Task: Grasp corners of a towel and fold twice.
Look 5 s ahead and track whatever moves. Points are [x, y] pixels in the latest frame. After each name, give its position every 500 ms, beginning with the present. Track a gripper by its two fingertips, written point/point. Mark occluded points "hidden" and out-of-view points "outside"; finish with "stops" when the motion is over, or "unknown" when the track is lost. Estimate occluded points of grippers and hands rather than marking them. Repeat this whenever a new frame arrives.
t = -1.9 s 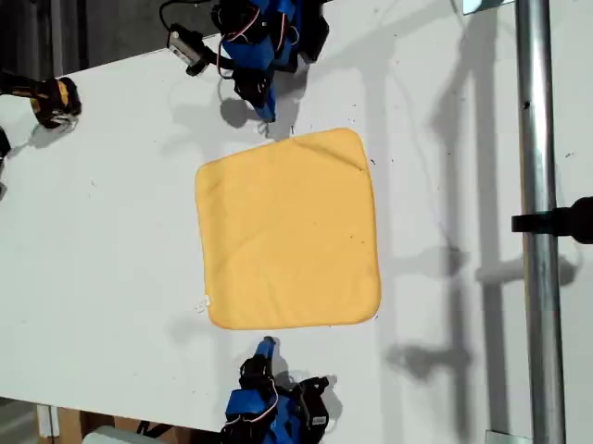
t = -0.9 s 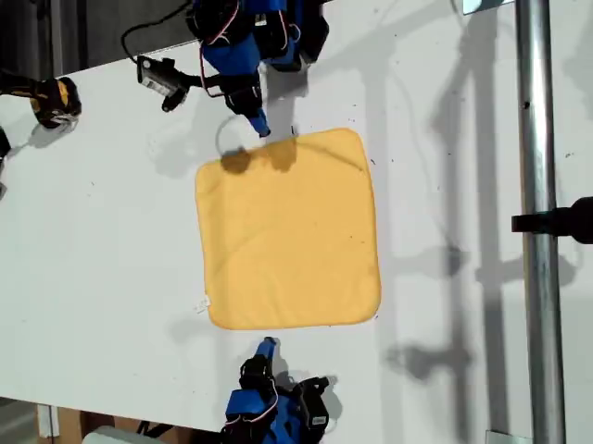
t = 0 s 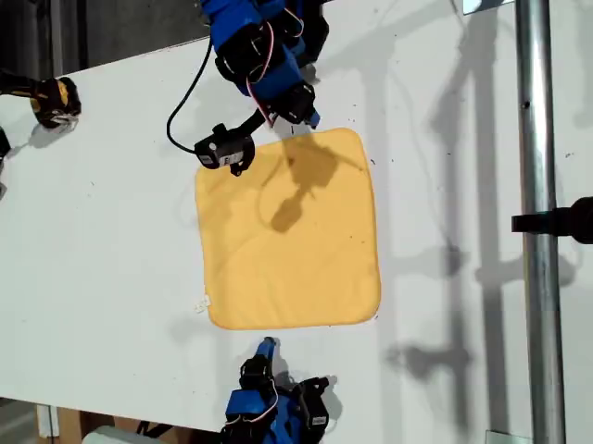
robot's left gripper: [270, 337]/[270, 337] [270, 336]/[270, 337] [270, 336]/[270, 337] [271, 336]/[271, 337] [271, 336]/[271, 337] [271, 336]/[271, 337] [270, 333]/[270, 333] [264, 326]/[264, 326] [302, 299]/[302, 299] [324, 307]/[323, 308] [330, 311]/[305, 324]
robot's right gripper: [308, 122]/[308, 122] [304, 118]/[333, 134] [317, 124]/[349, 140] [323, 130]/[351, 147] [325, 135]/[347, 150] [325, 137]/[331, 141] [327, 142]/[327, 142] [327, 144]/[327, 144] stops

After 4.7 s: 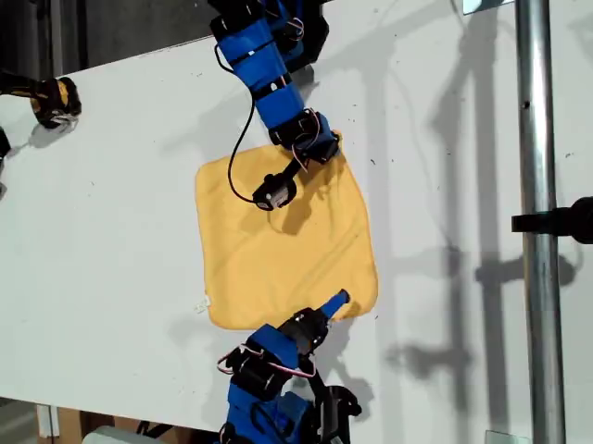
yellow towel: [284, 232] [284, 232] [284, 232] [283, 234] [280, 235] [297, 242] [284, 243] [266, 244] [257, 244] [252, 243] [247, 243]
robot's left gripper: [328, 309]/[308, 322] [344, 306]/[319, 320] [360, 302]/[339, 317] [361, 304]/[350, 314] [361, 301]/[361, 301] [374, 314]/[373, 314] [331, 316]/[330, 316] [257, 325]/[257, 325] [222, 322]/[222, 323] [209, 323]/[209, 323] [249, 318]/[249, 318]
robot's right gripper: [327, 148]/[328, 148] [327, 148]/[328, 148] [327, 148]/[328, 148] [329, 147]/[329, 147] [330, 148]/[330, 149] [358, 155]/[358, 155] [314, 163]/[314, 163] [243, 166]/[243, 166] [188, 167]/[188, 167] [170, 164]/[170, 164] [221, 160]/[221, 160]

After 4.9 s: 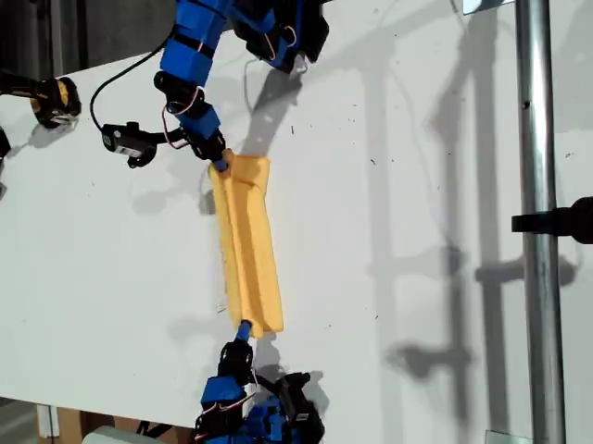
yellow towel: [246, 242] [249, 244] [250, 245] [251, 245] [251, 243] [251, 243] [251, 243] [251, 245] [251, 249] [254, 233] [258, 215]
robot's left gripper: [246, 318]/[245, 318] [259, 318]/[259, 318] [267, 315]/[266, 315] [262, 325]/[260, 341] [251, 336]/[251, 343] [280, 326]/[277, 330] [292, 324]/[289, 328] stops
robot's right gripper: [216, 160]/[216, 161] [246, 160]/[246, 160] [254, 159]/[255, 162] [249, 136]/[259, 160] [231, 108]/[231, 132] [251, 109]/[244, 130] [246, 127]/[240, 155] [246, 147]/[243, 177] [239, 181]/[238, 204] [242, 174]/[242, 175] [245, 120]/[246, 122]

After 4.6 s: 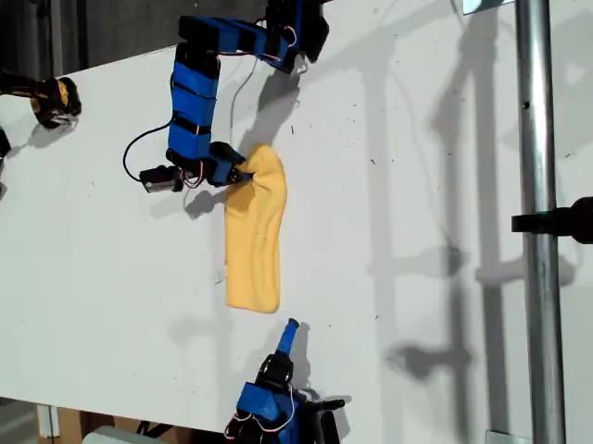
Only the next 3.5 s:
yellow towel: [255, 230] [259, 211] [263, 192] [264, 204] [265, 208] [264, 214] stops
robot's left gripper: [294, 325]/[290, 329] [294, 326]/[290, 329] [294, 326]/[290, 330] [294, 326]/[290, 330] [294, 326]/[290, 330] [294, 325]/[290, 330] [294, 328]/[292, 332] [298, 338]/[297, 343]
robot's right gripper: [246, 161]/[246, 163] [245, 110]/[245, 112] [238, 142]/[238, 143] [234, 192]/[234, 193] [244, 214]/[245, 217] [223, 226]/[224, 248] [240, 147]/[240, 150] [273, 124]/[273, 126]

